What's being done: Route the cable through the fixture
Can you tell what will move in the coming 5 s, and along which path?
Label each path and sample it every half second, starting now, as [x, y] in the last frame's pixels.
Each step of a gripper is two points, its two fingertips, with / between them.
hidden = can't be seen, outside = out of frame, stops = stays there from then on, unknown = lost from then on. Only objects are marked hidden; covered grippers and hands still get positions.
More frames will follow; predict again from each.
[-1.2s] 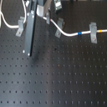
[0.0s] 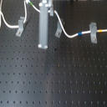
white cable with colored bands: [55, 11] [52, 6] [51, 8] [53, 12] [53, 14] [53, 14] stops
robot gripper: [52, 15]/[52, 12] [49, 10]/[50, 7] [49, 12]/[49, 9] [50, 17]/[51, 14] [52, 18]/[53, 15] [54, 19]/[56, 16] [55, 19]/[57, 17] [56, 20]/[58, 18] [55, 20]/[58, 18] [55, 21]/[57, 19] [55, 21]/[58, 19]

